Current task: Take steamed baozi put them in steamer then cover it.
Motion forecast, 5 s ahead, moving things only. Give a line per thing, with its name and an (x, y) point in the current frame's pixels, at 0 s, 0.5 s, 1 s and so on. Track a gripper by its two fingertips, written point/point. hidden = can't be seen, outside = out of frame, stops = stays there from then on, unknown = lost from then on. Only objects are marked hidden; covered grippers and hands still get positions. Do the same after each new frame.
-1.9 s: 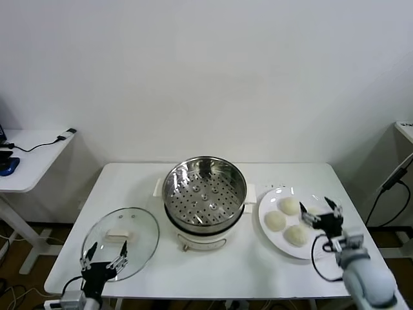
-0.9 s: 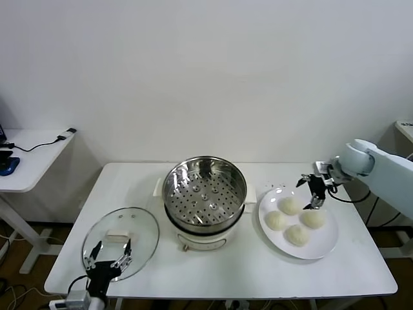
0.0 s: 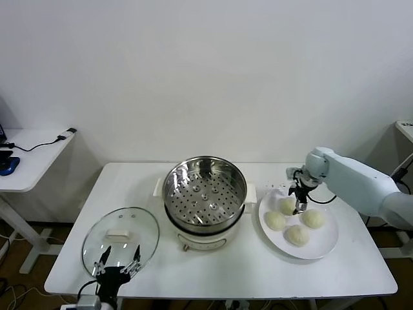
white baozi: (289, 206) (284, 189) (249, 168) (216, 168) (206, 178) stops
robot's left gripper: (111, 247)/(139, 246) (111, 247)/(140, 246) (112, 246)/(141, 245) (108, 246)/(137, 245) (107, 246)/(136, 245) (106, 245)/(135, 244) (103, 242)/(133, 241) (101, 239)/(131, 237) (101, 239)/(131, 237) (103, 241)/(132, 239) (104, 241)/(133, 240)
robot's right gripper: (291, 199)/(294, 216) (285, 184)/(289, 197) (229, 153)/(240, 164) (203, 172)/(218, 176) (199, 179)/(214, 182) (195, 179)/(215, 184) (209, 150)/(231, 162) (277, 166)/(291, 188) (284, 201)/(290, 223) (278, 212)/(281, 234) (277, 215)/(279, 231)

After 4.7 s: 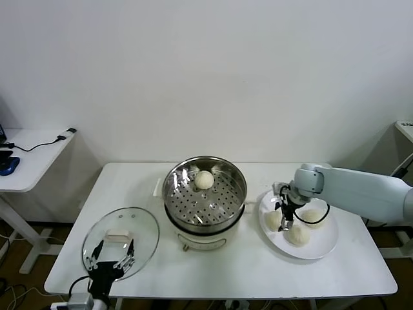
white baozi: (276, 221) (277, 218) (268, 170) (214, 167) (196, 180) (185, 194) stops
robot's right gripper: (277, 212)/(280, 233) (279, 208)/(281, 223) (262, 155)/(266, 171) (205, 165)/(208, 183) (189, 185)/(191, 201) (184, 185)/(187, 206) (205, 164)/(211, 186) (284, 177)/(293, 200) (305, 215)/(313, 239) (301, 225)/(306, 248) (297, 229)/(301, 248)

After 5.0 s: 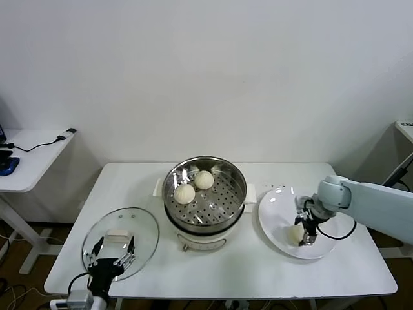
white baozi: (297, 235) (292, 219) (248, 167) (213, 198) (201, 215) stops
robot's right gripper: (297, 228)/(301, 248) (288, 204)/(294, 221) (230, 165)/(247, 180) (198, 202)/(219, 207) (192, 218)/(212, 220) (190, 206)/(217, 210) (248, 160)/(270, 175) (305, 182)/(319, 203) (318, 203)/(327, 224) (315, 209)/(321, 230) (311, 210)/(316, 226)

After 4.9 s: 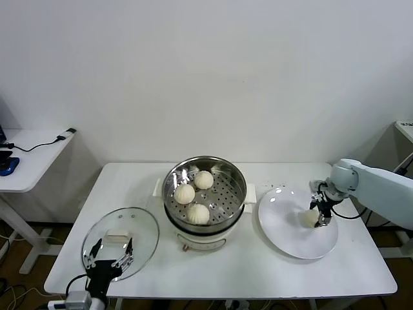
white baozi: (312, 218) (296, 187) (240, 169) (226, 188) (226, 194) stops
robot's left gripper: (101, 239)/(131, 238) (103, 236)/(133, 235) (104, 234)/(134, 233) (104, 235)/(134, 234) (104, 236)/(134, 234) (104, 235)/(134, 234) (100, 227)/(130, 226) (98, 218)/(128, 218) (85, 215)/(117, 217) (75, 217)/(101, 227) (98, 230)/(110, 243)
robot's right gripper: (313, 212)/(317, 229) (294, 178)/(299, 195) (240, 163)/(243, 182) (229, 183)/(231, 202) (228, 187)/(230, 205) (224, 180)/(227, 203) (220, 129)/(212, 151) (269, 121)/(249, 135) (302, 188)/(279, 193) (313, 226)/(289, 227) (325, 236)/(299, 234)

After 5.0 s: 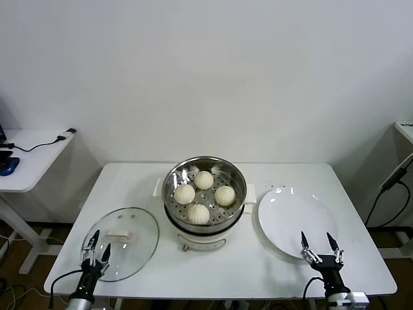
glass lid with white handle: (121, 244) (121, 244) (119, 244) (109, 242) (113, 209) (127, 183) (176, 184) (204, 187) (207, 189) (206, 190) (204, 191)
robot's left gripper: (98, 230)/(110, 243) (104, 221)/(114, 234) (107, 225)/(111, 230) (101, 225)/(102, 226) (74, 185)/(75, 187) (109, 163)/(110, 164) (164, 165)/(166, 167) (194, 165)/(195, 167) (196, 169)/(196, 171) (194, 170)/(195, 172) (193, 169)/(196, 179)
robot's right gripper: (325, 236)/(299, 234) (330, 238)/(304, 235) (330, 239)/(304, 236) (331, 238)/(305, 235) (334, 236)/(306, 233) (335, 235)/(307, 232) (341, 234)/(312, 230) (350, 237)/(320, 232) stops

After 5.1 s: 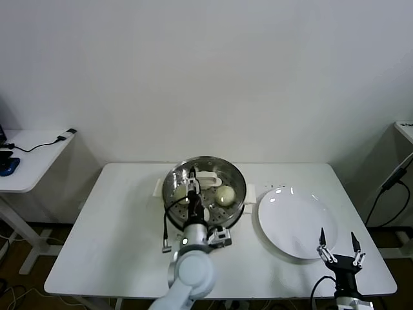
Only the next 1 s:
robot's left gripper: (193, 169)/(197, 181) (176, 163)/(197, 180) (124, 185)/(152, 191)
robot's right gripper: (350, 235)/(320, 231) (344, 236)/(315, 232) (336, 234)/(308, 231)

